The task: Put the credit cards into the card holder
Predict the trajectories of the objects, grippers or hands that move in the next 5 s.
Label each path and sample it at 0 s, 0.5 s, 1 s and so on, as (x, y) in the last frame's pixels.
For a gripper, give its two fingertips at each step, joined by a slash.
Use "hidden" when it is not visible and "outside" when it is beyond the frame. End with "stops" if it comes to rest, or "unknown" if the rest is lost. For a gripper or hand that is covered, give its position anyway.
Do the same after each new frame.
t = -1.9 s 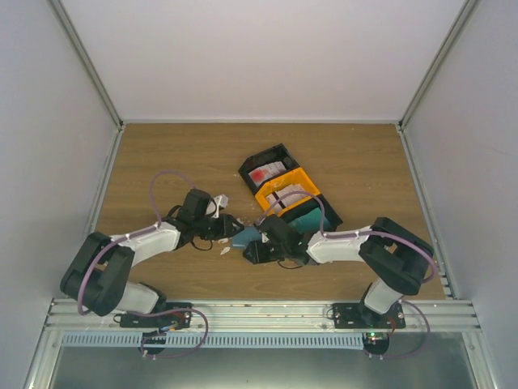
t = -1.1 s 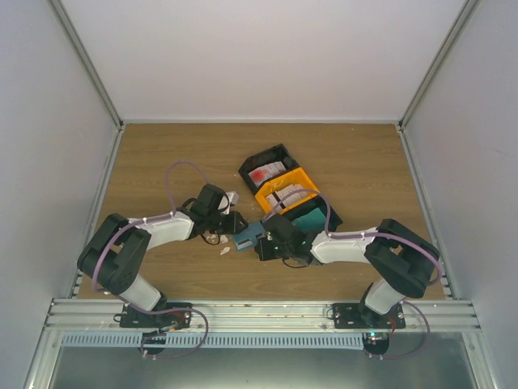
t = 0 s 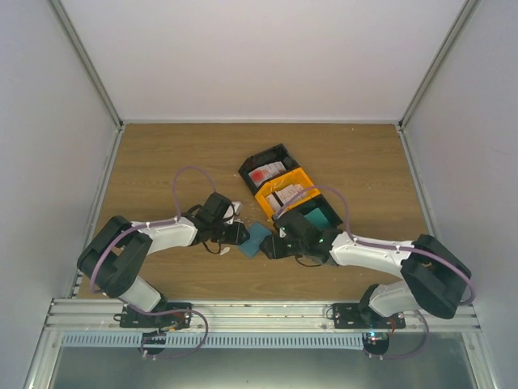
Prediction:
blue card holder: (255, 240) (256, 239) (256, 235) (256, 238) (257, 238) (255, 225) (249, 195) (245, 180) stops
robot's left gripper: (239, 237)/(249, 237) (240, 236)/(250, 237) (245, 241)/(253, 241) (249, 246)/(254, 245) (251, 248)/(257, 246) (250, 240)/(252, 240) (245, 196)/(248, 197) (234, 167)/(238, 171) (240, 175)/(243, 178) stops
robot's right gripper: (261, 246)/(274, 244) (262, 243)/(270, 243) (263, 239)/(270, 238) (261, 241)/(268, 239) (258, 239)/(263, 237) (259, 235)/(271, 232) (268, 199)/(282, 195) (269, 188)/(273, 189) (265, 173)/(264, 183) (271, 176)/(269, 187) (260, 170)/(261, 178)

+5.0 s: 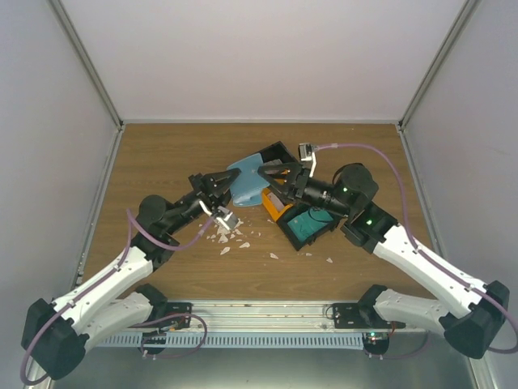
blue card holder: (248, 181) (262, 174) (276, 167) (263, 194) (248, 220) (241, 231) (243, 240) (247, 247) (248, 249) (250, 253) (253, 252)
robot's left gripper: (240, 172)/(242, 175) (237, 164)/(244, 173) (207, 149)/(237, 181) (220, 197)/(241, 205) (232, 242)/(243, 237) (242, 233)/(244, 233) (243, 246)/(245, 246) (245, 250)/(247, 250) (245, 250)/(247, 251) (239, 254)/(247, 253) (235, 251)/(243, 250)
robot's right gripper: (258, 171)/(260, 179) (252, 183)/(252, 185) (277, 171)/(279, 172) (264, 214)/(267, 214) (249, 226)/(252, 226) (246, 232)/(248, 231) (259, 227)/(270, 225) (265, 238)/(271, 237) (266, 242)/(268, 242) (266, 242)/(267, 242) (261, 241)/(261, 241)

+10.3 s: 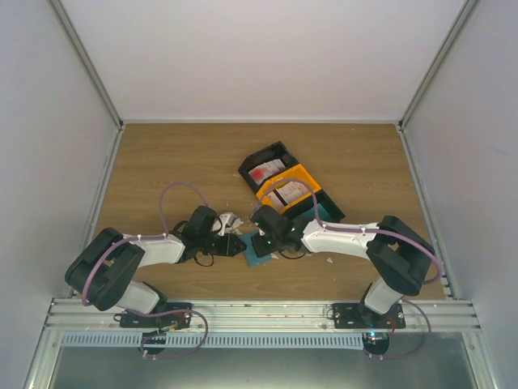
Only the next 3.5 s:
robot's left gripper: (239, 247)/(246, 247) (239, 247)/(246, 247) (239, 247)/(246, 247) (240, 247)/(246, 247) (239, 247)/(246, 248) (237, 245)/(245, 246) (216, 210)/(241, 212) (181, 191)/(210, 195)
robot's right gripper: (255, 245)/(256, 245) (253, 246)/(253, 246) (249, 238)/(256, 235) (256, 243)/(259, 242) (254, 244)/(257, 243) (252, 245)/(258, 242) (266, 203)/(286, 199) (329, 184)/(365, 185)

